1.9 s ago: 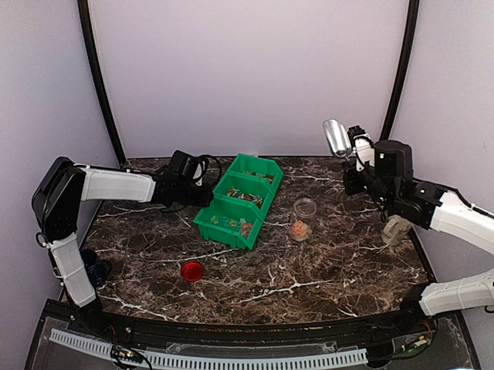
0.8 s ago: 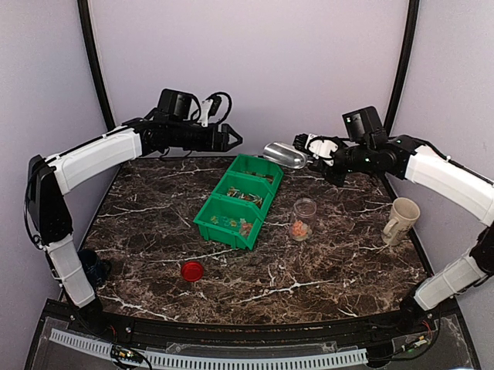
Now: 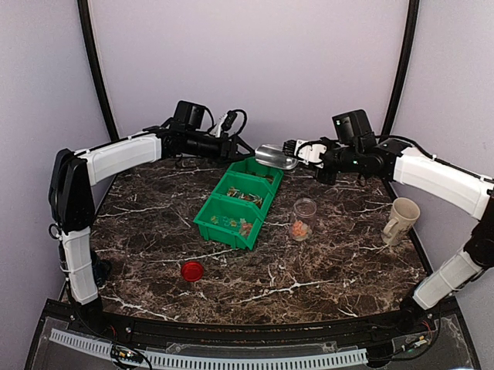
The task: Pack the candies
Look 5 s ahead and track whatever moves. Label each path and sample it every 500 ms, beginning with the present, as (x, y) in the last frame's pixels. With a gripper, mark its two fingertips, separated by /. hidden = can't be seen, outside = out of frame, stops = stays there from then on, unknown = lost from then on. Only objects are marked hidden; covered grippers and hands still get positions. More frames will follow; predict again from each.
metal scoop: (279, 158) (273, 162) (269, 159) (268, 164) (268, 164) (268, 164) (267, 165) (267, 165) (264, 160) (263, 158) (263, 167)
robot's left gripper: (245, 159)/(255, 155) (250, 155)/(258, 151) (255, 159)/(256, 158) (255, 165)/(255, 165) (253, 167)/(253, 167) (254, 166)/(254, 166) (254, 167)/(254, 166) (254, 167)/(255, 167) (250, 169)/(253, 163) (217, 157)/(230, 153) (211, 178)/(225, 177)
robot's right gripper: (300, 166)/(301, 163) (294, 169)/(294, 166) (289, 168)/(290, 164) (292, 169)/(295, 159) (291, 167)/(296, 151) (289, 176)/(291, 164) (287, 174)/(289, 166) (284, 172)/(285, 169) (284, 167)/(284, 163) (279, 150)/(280, 147) (278, 162)/(278, 160)

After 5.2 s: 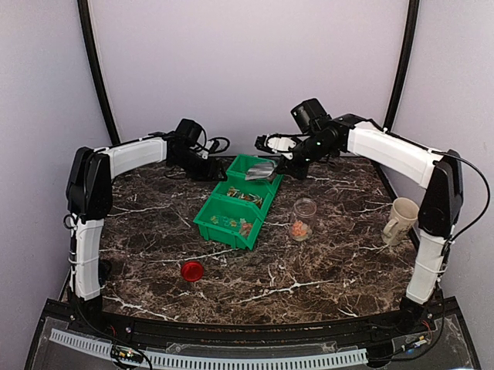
metal scoop: (263, 170) (268, 176) (271, 175) (272, 152) (267, 151) (268, 171) (269, 184) (265, 195) (258, 199) (248, 201) (251, 203)
robot's left gripper: (213, 180)/(227, 180) (216, 185)/(229, 185) (222, 189)/(226, 189) (224, 189)/(226, 189) (230, 193)/(231, 192) (222, 189)/(224, 189) (220, 189)/(222, 189) (223, 189)/(225, 189) (227, 190)/(229, 191) stops
robot's right gripper: (277, 172)/(278, 170) (281, 178)/(282, 175) (284, 176)/(285, 174) (286, 156)/(287, 153) (278, 154)/(280, 152) (283, 173)/(284, 170) (282, 186)/(283, 183) (275, 197)/(276, 194) (270, 200)/(271, 197) (257, 203)/(258, 201) (264, 208)/(265, 206)

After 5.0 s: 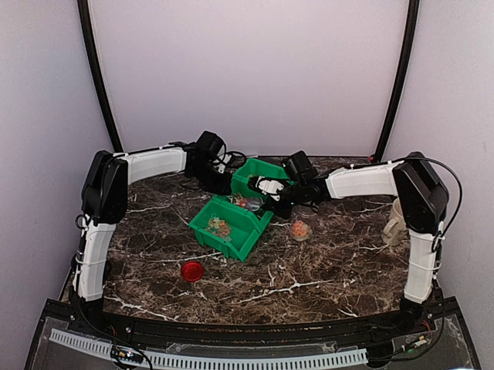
metal scoop: (252, 203) (249, 199) (248, 194) (250, 189) (267, 167) (294, 168) (303, 166) (312, 177) (322, 189) (326, 200) (326, 205)
green three-compartment bin: (240, 208) (237, 203) (237, 202) (234, 196) (231, 204) (228, 202) stops
robot's left gripper: (227, 192)/(230, 192) (225, 187)/(227, 187) (224, 187)/(226, 187) (220, 181)/(223, 182) (217, 190)/(219, 190) (213, 186)/(216, 186) stops
robot's right gripper: (264, 208)/(265, 206) (261, 205)/(262, 203) (262, 200)/(263, 197) (267, 195)/(268, 193) (282, 175)/(284, 173) (308, 177)/(310, 175) (317, 179)/(319, 177) (327, 184)/(329, 182) (335, 198)/(338, 197) (339, 210)/(342, 208) (340, 213)/(342, 211)

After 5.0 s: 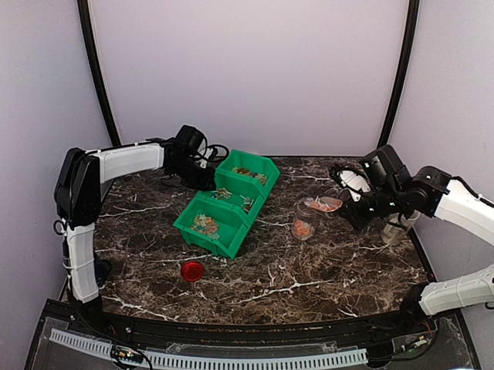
metal scoop: (326, 205) (326, 206) (329, 206) (328, 205) (326, 204) (326, 192) (302, 191) (266, 192) (257, 209) (250, 213) (241, 211)
green three-compartment bin: (227, 203) (226, 205) (226, 205) (226, 206) (226, 206) (226, 206) (226, 206) (226, 208) (226, 212) (225, 216) (223, 216)
robot's right gripper: (340, 212)/(342, 210) (342, 213)/(344, 211) (341, 211)/(344, 209) (342, 211)/(344, 208) (339, 209)/(341, 206) (339, 200)/(341, 197) (316, 199)/(318, 196) (278, 190)/(279, 187) (273, 208)/(275, 205) (263, 211)/(264, 208) (256, 215)/(257, 212)

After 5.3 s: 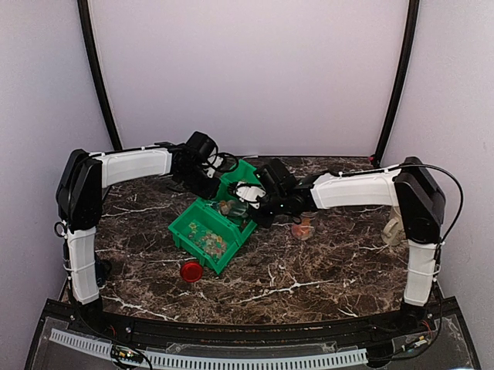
metal scoop: (235, 209) (231, 210) (233, 210) (235, 206) (237, 205) (242, 205) (250, 197) (270, 171) (302, 169) (319, 190) (323, 199)
robot's right gripper: (249, 214)/(250, 212) (245, 218)/(246, 215) (248, 218)/(250, 216) (251, 215)/(252, 213) (249, 213)/(251, 211) (255, 216)/(257, 214) (263, 211)/(265, 209) (279, 186)/(282, 184) (314, 179)/(317, 178) (332, 202)/(335, 201) (334, 208)/(337, 207)

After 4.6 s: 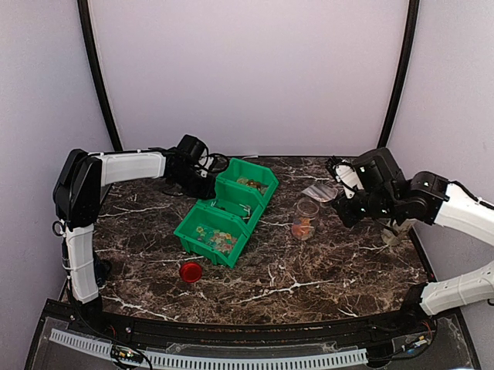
metal scoop: (321, 193) (323, 200) (321, 202) (321, 206) (319, 206) (313, 182) (289, 161) (281, 173) (274, 187) (267, 200) (263, 211)
green three-compartment bin: (226, 212) (226, 213) (226, 212) (226, 212) (226, 212) (228, 213) (234, 208) (229, 212) (223, 217) (217, 222) (216, 230)
robot's left gripper: (212, 196)/(215, 196) (212, 196)/(215, 197) (212, 196)/(214, 196) (212, 195)/(214, 196) (212, 195)/(214, 196) (214, 196)/(216, 197) (222, 197)/(224, 197) (219, 196)/(221, 196) (211, 202)/(213, 203) (210, 202)/(211, 203) (209, 209)/(211, 210)
robot's right gripper: (333, 203)/(336, 202) (334, 209)/(337, 207) (333, 209)/(336, 207) (335, 213)/(337, 211) (333, 212)/(335, 210) (328, 191)/(330, 189) (301, 172)/(304, 170) (289, 162)/(292, 159) (285, 186)/(287, 183) (285, 199)/(286, 196) (277, 211)/(278, 209)

